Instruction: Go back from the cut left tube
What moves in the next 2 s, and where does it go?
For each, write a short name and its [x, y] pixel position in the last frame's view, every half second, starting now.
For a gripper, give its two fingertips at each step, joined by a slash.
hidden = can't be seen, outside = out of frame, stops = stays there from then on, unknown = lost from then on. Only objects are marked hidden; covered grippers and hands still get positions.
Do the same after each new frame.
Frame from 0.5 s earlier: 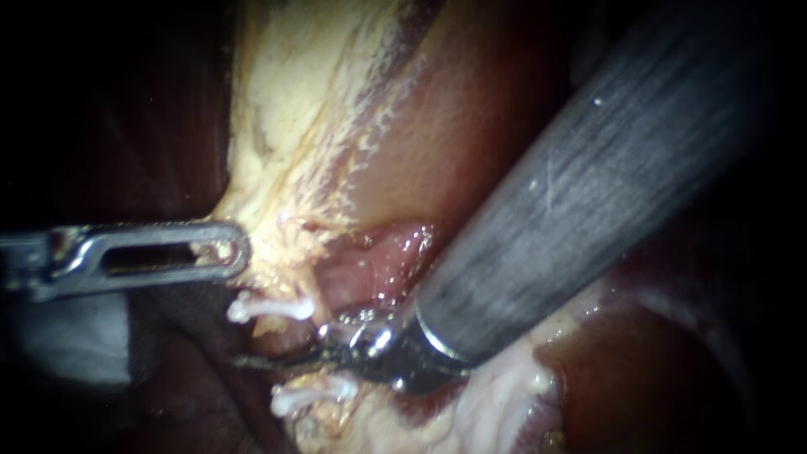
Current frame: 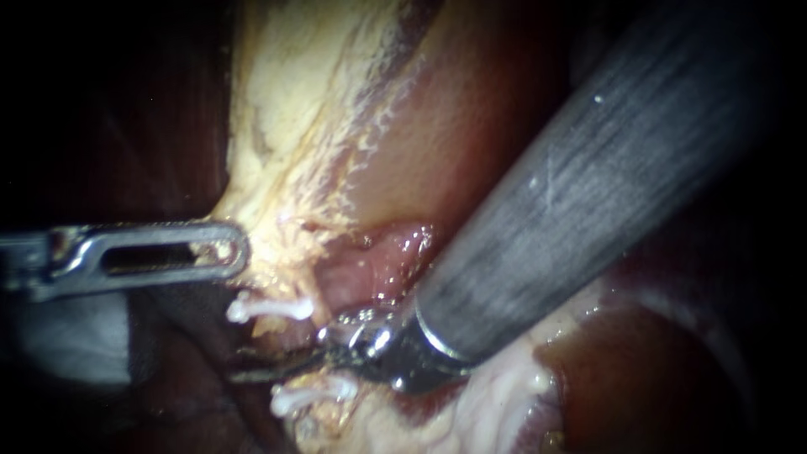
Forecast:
pale yellow gallbladder: [306, 132] [306, 132] [306, 132] [306, 132] [356, 132]
white surgical clip: [270, 306] [270, 306] [270, 306] [270, 306] [330, 314]
white surgical clip: [313, 393] [313, 393] [313, 393] [313, 393] [334, 395]
left gripper: [248, 251]/[242, 243] [247, 248]/[241, 241] [246, 246]/[240, 238] [247, 246]/[241, 238] [319, 261]/[311, 253]
right gripper: [231, 372]/[230, 378] [252, 361]/[241, 412] [369, 357]/[395, 429] [501, 236]/[520, 325] [513, 226]/[531, 314]

